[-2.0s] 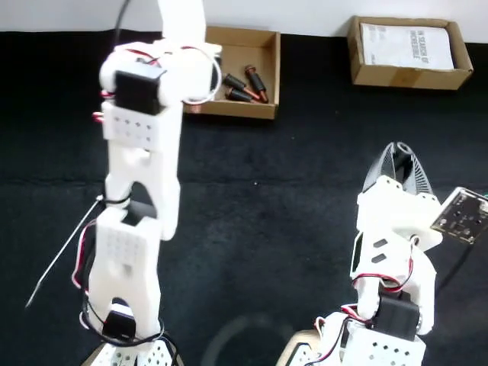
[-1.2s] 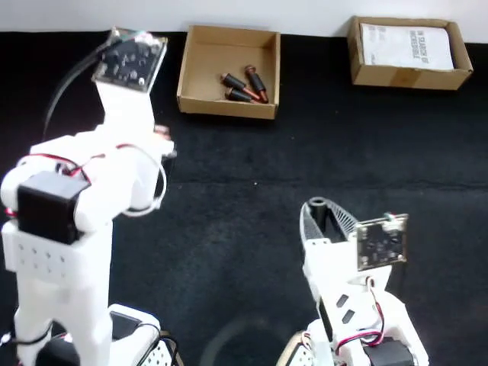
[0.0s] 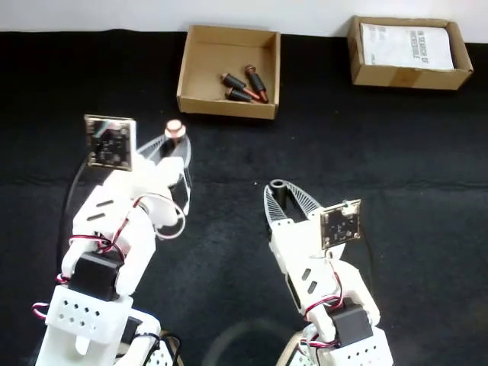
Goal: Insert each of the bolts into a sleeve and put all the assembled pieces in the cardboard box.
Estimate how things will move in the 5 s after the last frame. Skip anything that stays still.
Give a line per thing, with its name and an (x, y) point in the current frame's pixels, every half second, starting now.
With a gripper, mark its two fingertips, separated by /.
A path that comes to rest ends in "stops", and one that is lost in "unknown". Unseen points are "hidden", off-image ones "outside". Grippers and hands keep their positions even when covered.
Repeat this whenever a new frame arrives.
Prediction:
copper bolt: (176, 145) (229, 135) (251, 140) (252, 139) (251, 145) (252, 152) (256, 164) (257, 185) (262, 194) (276, 183) (307, 121)
black sleeve: (279, 194) (258, 201) (256, 201) (258, 201) (262, 199) (262, 200) (260, 200) (258, 196) (262, 195) (276, 183) (307, 122)
left gripper: (167, 135)/(184, 136) (220, 121)/(237, 126) (242, 127)/(258, 133) (244, 127)/(260, 132) (243, 135)/(259, 138) (244, 142)/(260, 145) (247, 154)/(268, 158) (248, 174)/(279, 181) (234, 180)/(273, 187) (205, 177)/(252, 180) (162, 180)/(212, 172)
right gripper: (268, 188)/(287, 183) (248, 196)/(266, 191) (246, 198)/(265, 191) (248, 198)/(266, 191) (251, 196)/(269, 190) (251, 196)/(270, 190) (250, 196)/(268, 190) (249, 194)/(267, 188) (253, 193)/(272, 186) (266, 179)/(288, 172) (294, 113)/(321, 108)

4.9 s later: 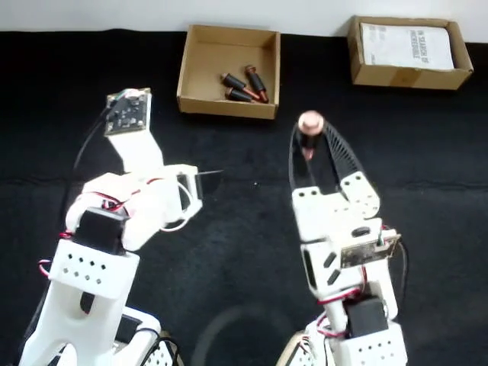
copper bolt: (309, 136) (297, 63) (294, 27) hidden hidden (249, 78) stops
black sleeve: (309, 136) (297, 64) (294, 27) hidden hidden (246, 74) stops
assembled bolt and sleeve: (257, 83) (257, 83) (257, 83) (257, 83) hidden hidden (267, 82) stops
left gripper: (166, 180)/(223, 171) (143, 182)/(165, 176) (122, 182)/(133, 177) (80, 154)/(85, 151) (73, 151)/(79, 148) (74, 157)/(79, 154) (58, 136)/(64, 134) (52, 121)/(58, 120) (67, 132)/(72, 131) (90, 156)/(96, 156) (112, 183)/(117, 183)
right gripper: (297, 127)/(324, 124) (283, 53)/(309, 46) (277, 25)/(299, 17) (262, 51)/(279, 45) (242, 78)/(260, 70) (243, 65)/(276, 48) (301, 50)/(332, 35) (385, 39)/(401, 32) (415, 67)/(422, 66) (376, 149)/(383, 148) (341, 223)/(348, 222)

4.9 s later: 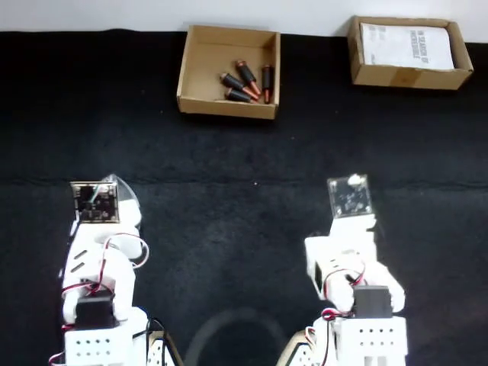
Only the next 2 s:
left gripper: (109, 176)/(114, 175) (124, 213)/(130, 213) (124, 252)/(130, 253) (124, 264)/(130, 265) (124, 264)/(130, 265)
right gripper: (345, 215)/(351, 214) (329, 255)/(335, 254) (324, 278)/(330, 276) stops

